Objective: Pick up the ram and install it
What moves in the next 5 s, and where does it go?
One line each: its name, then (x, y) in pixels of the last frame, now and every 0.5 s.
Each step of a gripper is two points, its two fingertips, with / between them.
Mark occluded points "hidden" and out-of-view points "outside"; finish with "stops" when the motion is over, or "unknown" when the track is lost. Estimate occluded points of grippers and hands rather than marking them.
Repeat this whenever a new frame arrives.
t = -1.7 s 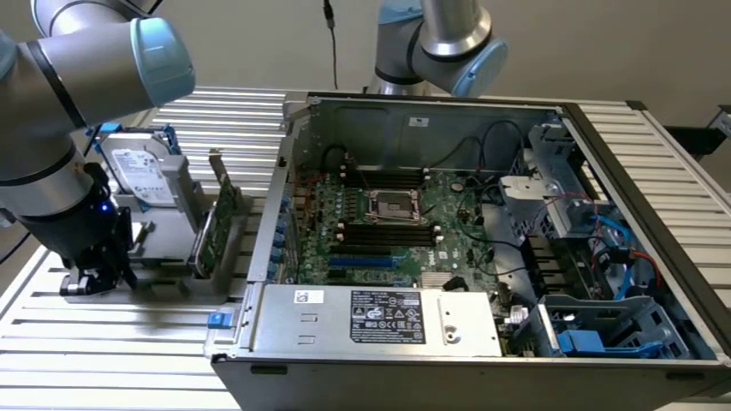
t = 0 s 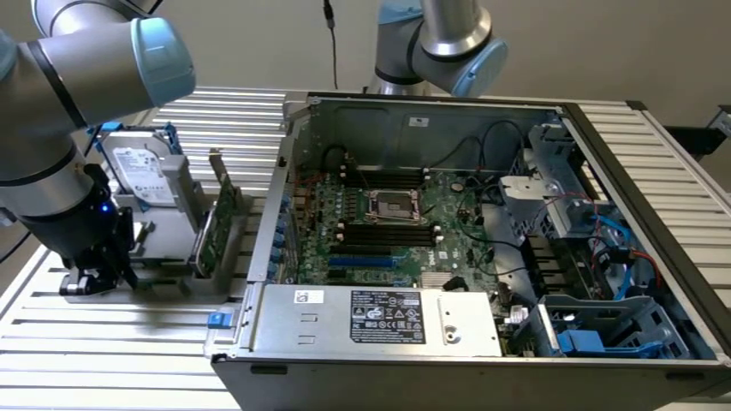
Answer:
green RAM stick: (129, 282) (126, 279) (123, 277) (120, 274) (117, 272) (113, 265) (109, 259) (105, 252) (103, 238) (102, 222) (102, 207)
gripper: (126, 283)/(125, 286) (126, 283)/(125, 285) (123, 280)/(121, 282) (118, 275)/(117, 278) (114, 270)/(113, 273) (110, 264)/(108, 267) (106, 257)/(104, 260) (103, 249)/(102, 252) (102, 235)/(100, 238) (102, 219)/(101, 222) (105, 201)/(103, 204)

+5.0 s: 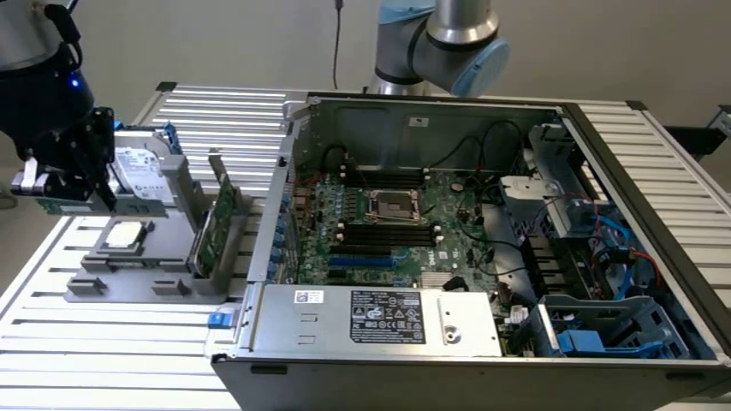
green RAM stick: (102, 207) (104, 190) (109, 175) (122, 172) (135, 168) (148, 165) (163, 161) (178, 156) (194, 151) (213, 146) (233, 143)
gripper: (105, 201)/(103, 204) (108, 183)/(106, 186) (114, 170)/(112, 173) (126, 168)/(125, 171) (140, 164)/(139, 166) (155, 159)/(153, 162) (169, 155)/(168, 158) (185, 151)/(184, 153) (202, 146)/(201, 148) (220, 141)/(219, 144) (242, 139)/(241, 142)

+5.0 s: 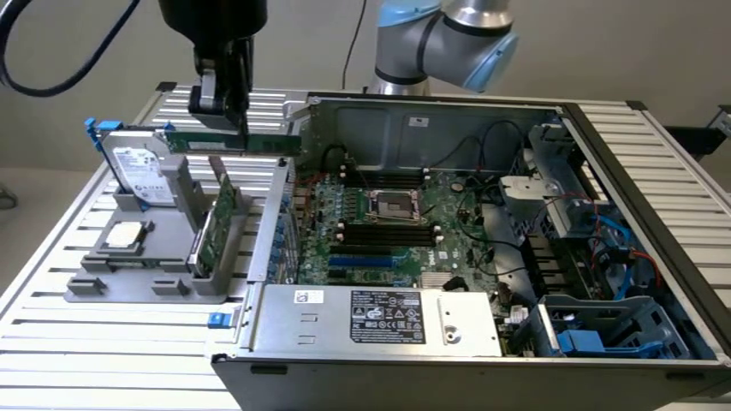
green RAM stick: (233, 143) (255, 140) (276, 138) (298, 136) (319, 133) (335, 132) (347, 132) (360, 132) (372, 132) (379, 133) (382, 132)
gripper: (242, 139)/(241, 142) (263, 137)/(263, 140) (285, 135)/(284, 138) (305, 132)/(305, 135) (325, 129)/(325, 132) (346, 127)/(346, 130) (367, 126)/(367, 129) (374, 125)/(374, 128) (378, 128)/(378, 130) (383, 130)/(383, 133) (385, 129)/(385, 132)

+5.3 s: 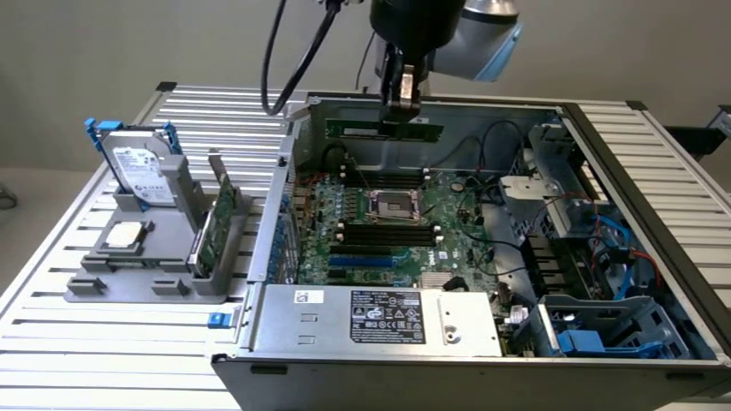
green RAM stick: (384, 130) (388, 128) (391, 128) (393, 131) (393, 133) (393, 135) (393, 137) (392, 139) (391, 140) stops

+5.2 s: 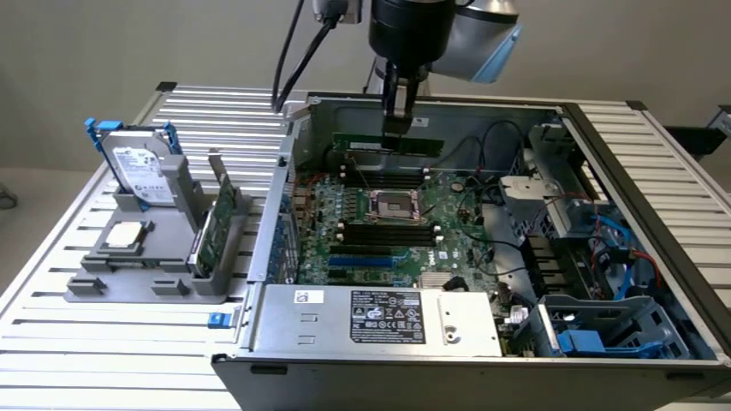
green RAM stick: (388, 145) (391, 151) (393, 158) (396, 166) (396, 171) (395, 177) (398, 183) (399, 188) (399, 193) (396, 198) (395, 203)
gripper: (389, 142)/(389, 144) (392, 148)/(392, 150) (396, 155)/(396, 157) (398, 162)/(398, 165) (398, 169)/(398, 171) (397, 174)/(397, 177) (400, 180)/(400, 182) (401, 184)/(402, 187) (401, 190)/(401, 192) (399, 195)/(399, 197) (397, 200)/(397, 202)

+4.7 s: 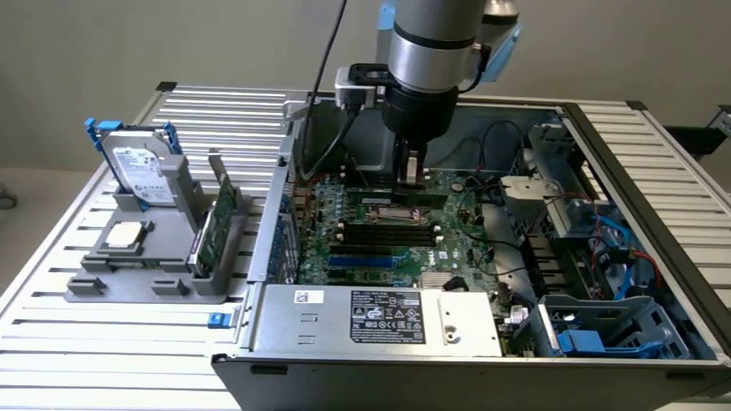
green RAM stick: (395, 200) (394, 205) (394, 209) (393, 213) (393, 217) (392, 221) (391, 224) stops
gripper: (398, 197)/(398, 199) (397, 202)/(397, 204) (396, 207)/(396, 209) (396, 211)/(396, 213) (394, 214)/(394, 216) (393, 218)/(393, 220) stops

